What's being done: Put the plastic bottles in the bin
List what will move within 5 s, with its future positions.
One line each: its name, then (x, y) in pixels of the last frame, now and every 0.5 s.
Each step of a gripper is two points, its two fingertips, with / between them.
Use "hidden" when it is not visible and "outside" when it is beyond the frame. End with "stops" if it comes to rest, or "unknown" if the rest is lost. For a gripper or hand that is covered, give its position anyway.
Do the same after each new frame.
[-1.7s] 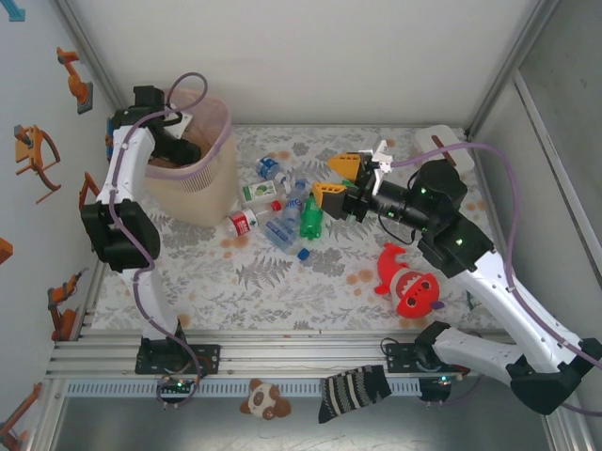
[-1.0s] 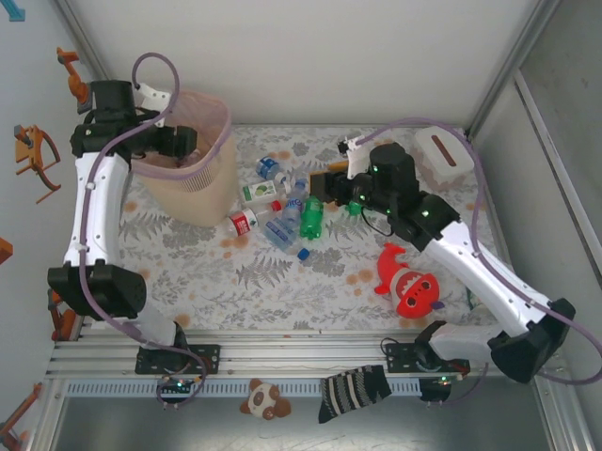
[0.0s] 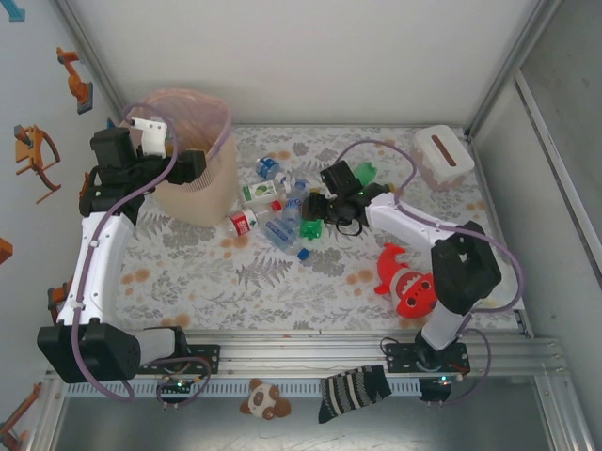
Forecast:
green bottle with yellow cap: (311, 214) (312, 214) (313, 214) (313, 211) (311, 193) (308, 175) (304, 162) (298, 164) (296, 167) (296, 167) (286, 158)
robot's left gripper: (176, 148)/(203, 154) (176, 147)/(203, 154) (177, 147)/(204, 154) (177, 147)/(204, 154) (181, 147)/(207, 155) (205, 141)/(225, 154) (238, 130)/(251, 146) (293, 142)/(293, 175) (311, 152)/(310, 180) (311, 154)/(310, 177) (308, 153)/(309, 174)
robot's right gripper: (306, 212)/(327, 215) (303, 222)/(324, 227) (303, 226)/(323, 232) (306, 227)/(323, 232) (313, 226)/(330, 230) (309, 196)/(325, 195) (299, 188)/(312, 178) (292, 192)/(302, 175) (290, 197)/(299, 178) (290, 195)/(300, 177) (294, 200)/(306, 178)

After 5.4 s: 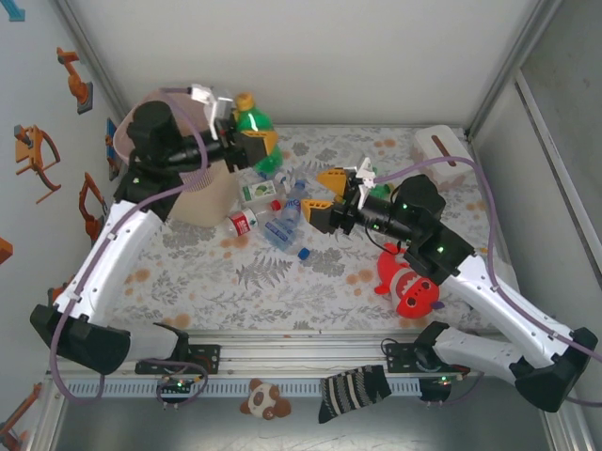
green bottle with yellow cap: (257, 135) (194, 103) (164, 110) (159, 134) (167, 144) (172, 146) stops
robot's left gripper: (266, 121)/(275, 138) (179, 78)/(198, 87) (154, 100)/(176, 107) (161, 127)/(181, 136) (167, 145)/(185, 152) (171, 152)/(194, 159) (161, 124)/(189, 133) (164, 124)/(192, 131) (173, 146)/(199, 153) stops
robot's right gripper: (303, 202)/(317, 180) (303, 199)/(318, 178) (300, 199)/(316, 178) (296, 200)/(312, 180) (296, 200)/(311, 180) (296, 200)/(311, 180) (298, 200)/(313, 179) (297, 186)/(315, 170) (292, 171)/(306, 160) (288, 165)/(298, 157) (284, 168)/(292, 159)

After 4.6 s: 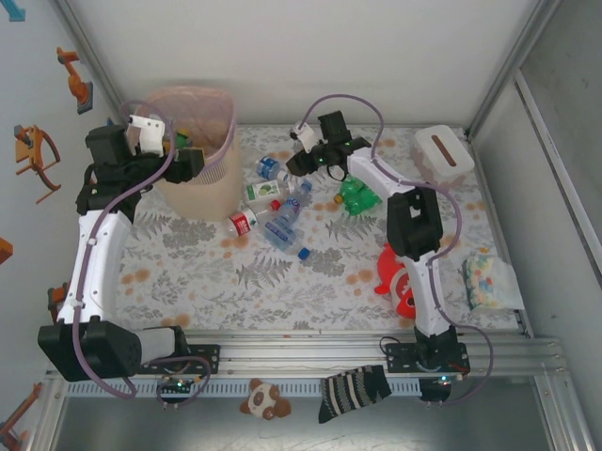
clear bottle with green and white label: (267, 191) (267, 191) (267, 191) (270, 190) (272, 190) (276, 189) (279, 189) stops
robot's left gripper: (176, 145)/(202, 153) (176, 145)/(201, 153) (176, 144)/(201, 152) (179, 145)/(204, 153) (181, 145)/(206, 154) (182, 145)/(206, 154) (182, 145)/(206, 154) (182, 145)/(206, 154) (182, 145)/(207, 154) (211, 145)/(234, 156) (259, 143)/(283, 152)
robot's right gripper: (287, 165)/(297, 157) (283, 169)/(290, 160) (279, 173)/(285, 162) (278, 173)/(283, 162) (280, 174)/(282, 165) (284, 173)/(285, 163) (287, 173)/(288, 161) (288, 173)/(287, 158) (284, 177)/(287, 161) (282, 174)/(293, 162) (321, 149)/(338, 141)

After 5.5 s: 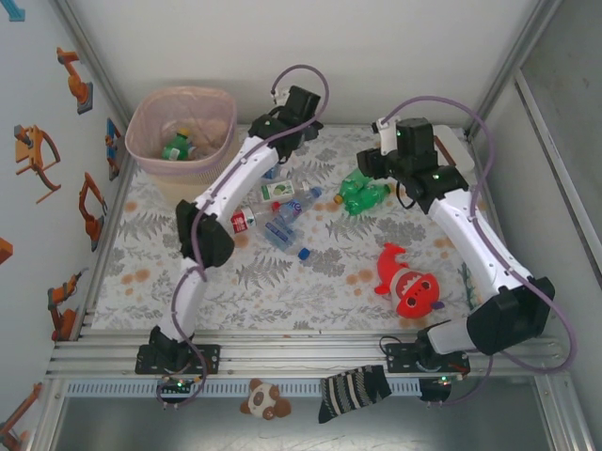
clear bottle with blue label and white cap: (276, 170) (276, 170) hidden hidden hidden hidden hidden hidden hidden (217, 95) (208, 113)
clear water bottle with blue and purple label: (297, 205) (297, 205) (298, 207) (299, 209) (302, 212) (309, 220) (314, 223) stops
robot's left gripper: (282, 127)/(306, 123) (264, 156)/(286, 142) (268, 171)/(283, 151) (265, 175)/(277, 155) (269, 177)/(279, 161) (270, 175)/(280, 161) (293, 136)/(308, 124) (294, 102)/(313, 97) (244, 93)/(265, 95) (205, 118)/(225, 119) (187, 137)/(205, 134)
robot's right gripper: (363, 155)/(383, 149) (367, 162)/(387, 156) (369, 166)/(389, 160) (370, 170)/(390, 164) (371, 174)/(391, 168) (372, 172)/(392, 167) (382, 168)/(403, 163) (384, 170)/(405, 165) (384, 171)/(405, 166) (382, 171)/(402, 166) (378, 174)/(398, 169)

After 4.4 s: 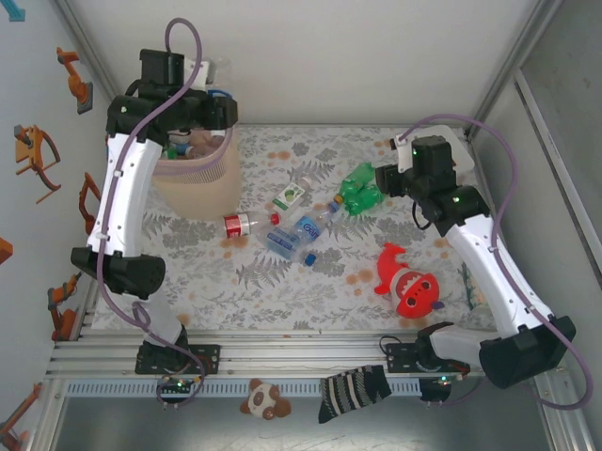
clear bottle with blue label and white cap: (218, 92) (209, 111) (201, 128) (204, 135) (208, 141) (207, 145) (204, 148) hidden hidden hidden hidden
robot's left gripper: (213, 110)/(234, 112) (186, 135)/(205, 133) (203, 153)/(218, 149) (202, 154)/(223, 149) (201, 130)/(216, 128) (207, 121)/(219, 118) (198, 142)/(210, 140) (188, 155)/(200, 155) (186, 163)/(196, 164) (185, 157)/(200, 157) (176, 146)/(194, 146)
robot's right gripper: (382, 171)/(402, 166) (380, 172)/(400, 168) (376, 173)/(396, 169) (375, 174)/(395, 169) (375, 173)/(395, 168) (374, 172)/(394, 167) (375, 174)/(395, 169) (373, 174)/(393, 169) (372, 175)/(392, 170) (368, 177)/(387, 172) (359, 179)/(377, 178)

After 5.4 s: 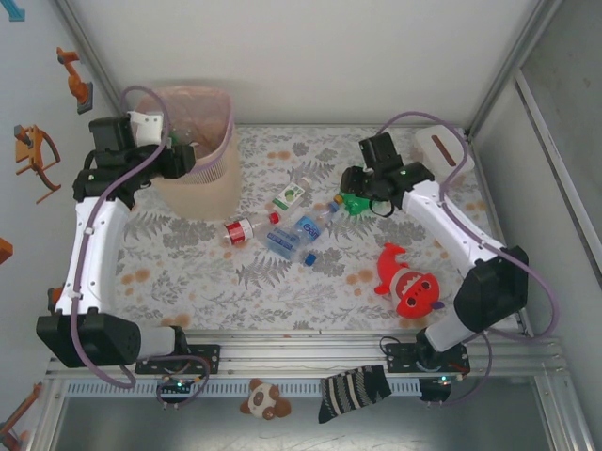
clear water bottle with blue and purple label: (313, 223) (313, 223) (313, 223) (314, 226) (318, 220) (323, 209) (320, 187) (306, 173) (305, 168) stops
robot's left gripper: (171, 151)/(191, 153) (170, 151)/(190, 153) (170, 150)/(190, 152) (170, 150)/(190, 152) (170, 150)/(190, 152) (175, 152)/(195, 155) (218, 146)/(238, 157) (278, 153)/(295, 172) (302, 169)/(314, 186) (304, 175)/(311, 187) (301, 173)/(307, 184)
robot's right gripper: (347, 183)/(364, 187) (330, 200)/(343, 210) (325, 204)/(336, 215) (327, 202)/(336, 212) (328, 203)/(335, 211) (338, 176)/(345, 182) (323, 145)/(332, 148) (309, 127)/(320, 128) (310, 120)/(320, 120) (311, 119)/(321, 120) (309, 118)/(331, 119)

